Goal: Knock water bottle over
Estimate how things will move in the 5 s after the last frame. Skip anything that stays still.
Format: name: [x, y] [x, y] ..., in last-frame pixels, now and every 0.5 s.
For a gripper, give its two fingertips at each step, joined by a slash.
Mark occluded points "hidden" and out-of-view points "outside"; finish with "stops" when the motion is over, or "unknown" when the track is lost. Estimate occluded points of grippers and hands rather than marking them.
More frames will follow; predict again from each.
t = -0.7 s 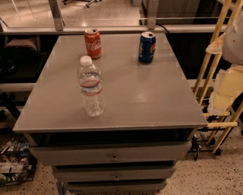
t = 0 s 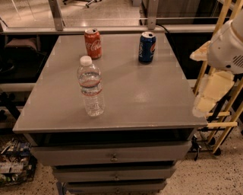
clear plastic water bottle: [91, 88] [91, 88] [91, 88] [91, 88] [91, 88] [91, 88] [91, 88] [91, 88] [91, 88] [91, 87] [91, 83]
robot gripper with yellow fingers: [197, 114]/[191, 57] [179, 116]/[174, 64] [172, 117]/[169, 66] [165, 116]/[164, 66] [143, 112]/[145, 63] [123, 109]/[125, 63] [111, 107]/[112, 62] [104, 106]/[105, 62] [97, 104]/[97, 61] [95, 101]/[95, 63] [92, 95]/[93, 68]

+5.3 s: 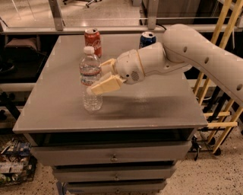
clear plastic water bottle: [91, 80] [93, 78] [95, 75] [97, 70] [97, 70] [96, 77] [95, 90] [94, 97] [93, 99] stops
robot gripper with yellow fingers: [89, 91]/[92, 71] [92, 88]/[94, 68] [94, 85]/[96, 66] [97, 80]/[97, 62] [98, 80]/[96, 62] [98, 86]/[96, 68] [99, 97]/[98, 80] [98, 104]/[96, 87] [97, 107]/[95, 90] [99, 112]/[95, 84] [101, 118]/[95, 78]

